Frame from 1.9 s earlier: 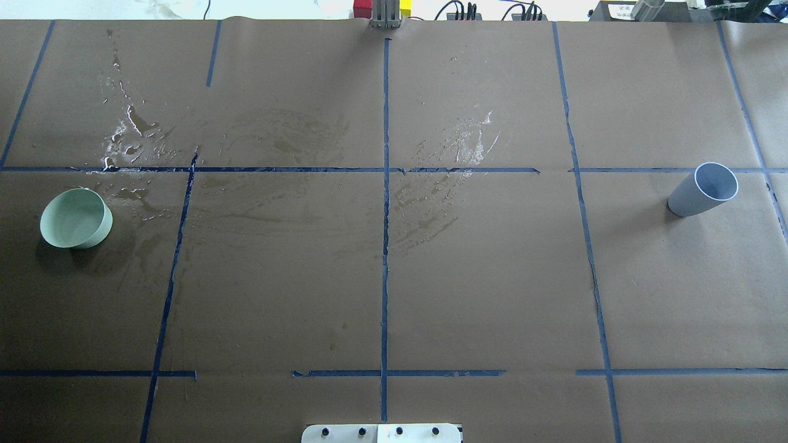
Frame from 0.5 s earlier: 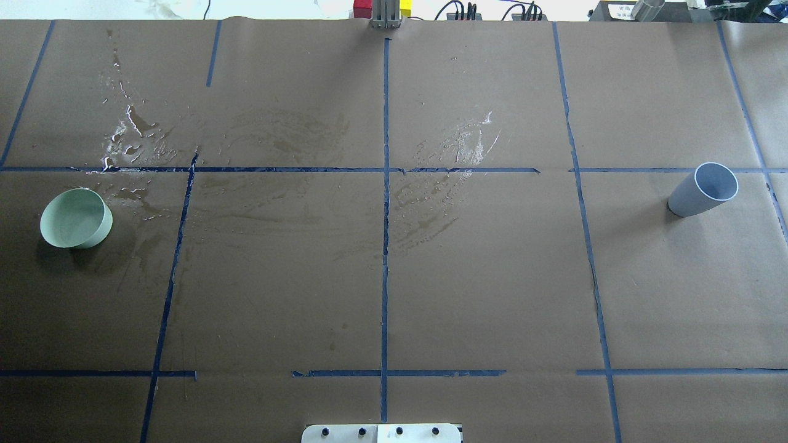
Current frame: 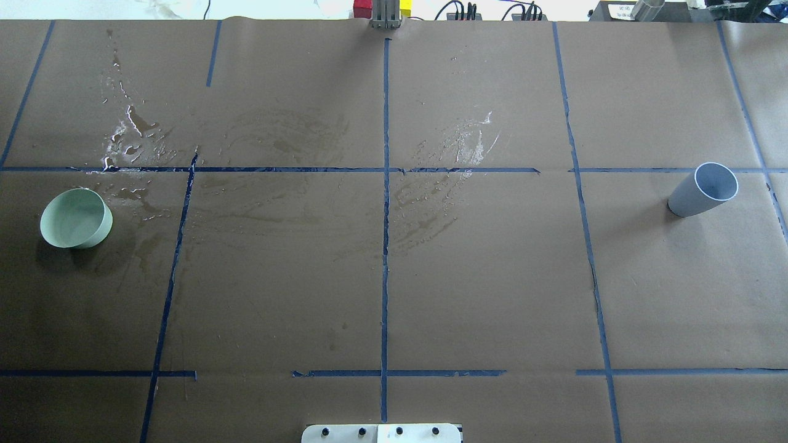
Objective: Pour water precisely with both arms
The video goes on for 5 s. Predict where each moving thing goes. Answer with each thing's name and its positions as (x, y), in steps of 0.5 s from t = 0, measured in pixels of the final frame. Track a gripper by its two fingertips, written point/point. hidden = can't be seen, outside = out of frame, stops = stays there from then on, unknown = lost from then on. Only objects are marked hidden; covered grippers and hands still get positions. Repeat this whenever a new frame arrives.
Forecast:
pale green bowl: (76, 219) (76, 219) (79, 218) (89, 214) (98, 210) (178, 202) (269, 193) (352, 187) (368, 194) (384, 202) (384, 202)
robot's left gripper: outside outside/(26, 200) (23, 226)/(62, 221) (47, 230)/(61, 228) (66, 219)/(67, 219) (106, 194)/(107, 194) (228, 186)/(230, 185) (331, 197)/(332, 196) (355, 207)/(356, 206) (348, 212)/(365, 207) (325, 204)/(367, 192)

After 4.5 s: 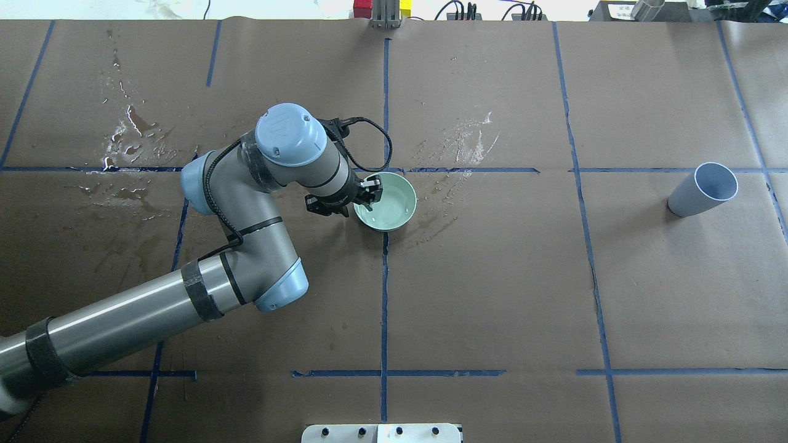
robot's left gripper: (348, 212)/(365, 207) (326, 204)/(368, 192) (257, 187)/(303, 180) (182, 174)/(229, 171) (174, 174)/(221, 172) stops
robot's right gripper: outside outside outside outside (781, 168)/outside (725, 202)/(773, 194) (701, 220)/(748, 214) (697, 228)/(743, 222) (684, 232)/(729, 227) (684, 218)/(729, 215) (676, 208)/(721, 205)

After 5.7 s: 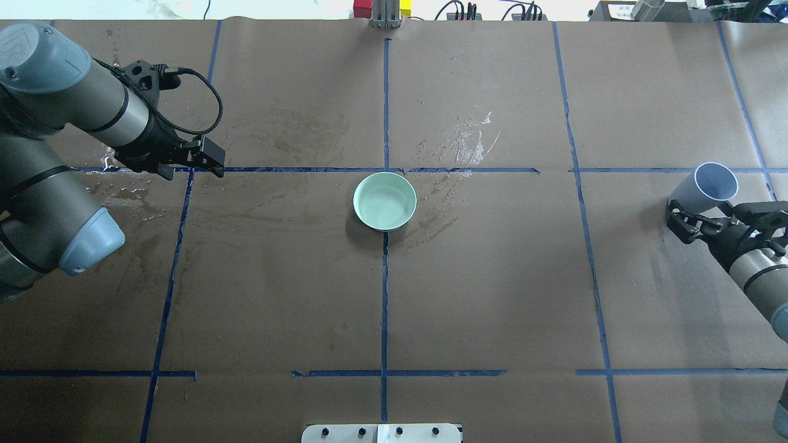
tall blue cup: (702, 191) (702, 191) (702, 191) (699, 188) (699, 185) (702, 182) (696, 175) (679, 165) (638, 150) (550, 135) (470, 151)
robot's right gripper: (671, 205)/(716, 202) (673, 202)/(718, 199) (675, 200)/(721, 197) (668, 193)/(714, 191) (667, 187)/(713, 185) (673, 184)/(714, 182) (670, 178)/(710, 175) (643, 167)/(684, 158) (594, 157)/(634, 142) (533, 150)/(571, 127) (450, 169)/(483, 143)

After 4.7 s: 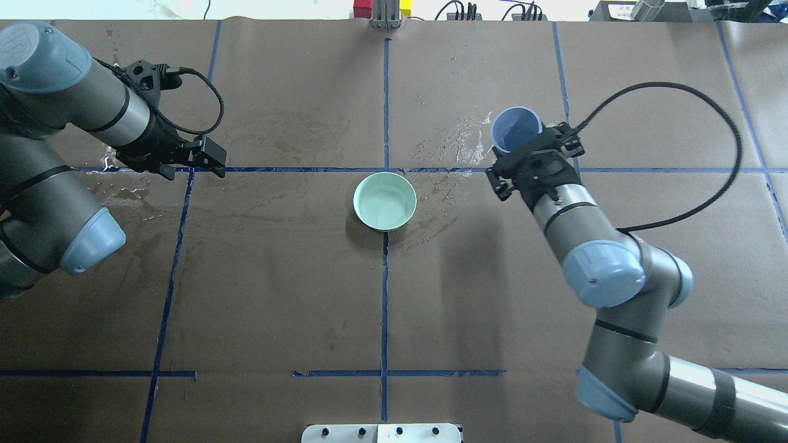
tall blue cup: (516, 135) (448, 159) (437, 170) stops
robot's right gripper: (502, 154)/(538, 130) (439, 178)/(470, 151) (427, 192)/(454, 167) (428, 190)/(448, 163) (430, 188)/(445, 159) stops

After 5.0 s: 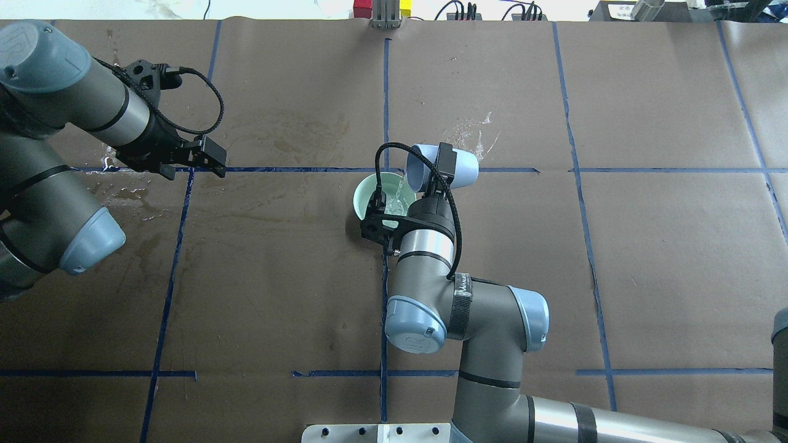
tall blue cup: (442, 167) (438, 166) (426, 158) (494, 162) (568, 166) (639, 171) (683, 178) (722, 185) stops
robot's right gripper: (433, 183)/(442, 153) (427, 181)/(443, 153) (413, 178)/(443, 155) (431, 162)/(472, 153) (517, 167)/(558, 163) (608, 176)/(648, 174) (662, 180)/(701, 177) (695, 185)/(736, 183) stops

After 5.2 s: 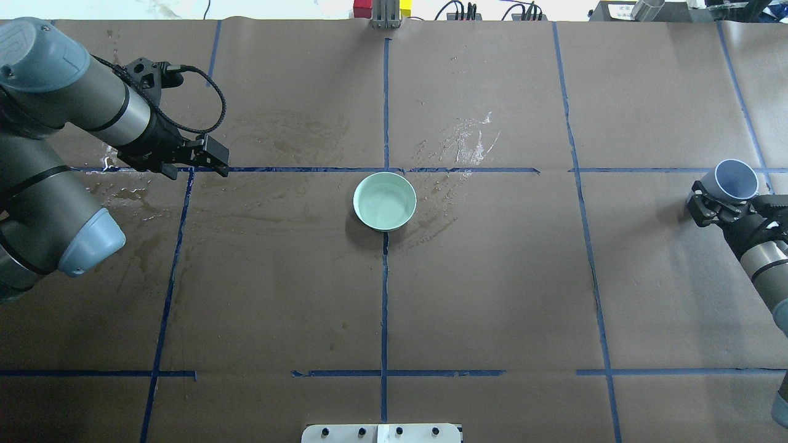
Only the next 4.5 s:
robot's left gripper: (177, 174)/(224, 172) (177, 174)/(224, 172) (176, 173)/(223, 171) (176, 174)/(223, 171) (176, 174)/(223, 171) (176, 173)/(224, 171) (180, 174)/(227, 170) (195, 178)/(243, 173) (228, 184)/(275, 177) (272, 187)/(319, 178)
robot's right gripper: (695, 185)/(734, 184) (697, 188)/(744, 187) (698, 186)/(744, 185) (705, 183)/(752, 182) (711, 169)/(758, 169) (732, 157)/(782, 156) (764, 131)/outside outside outside outside

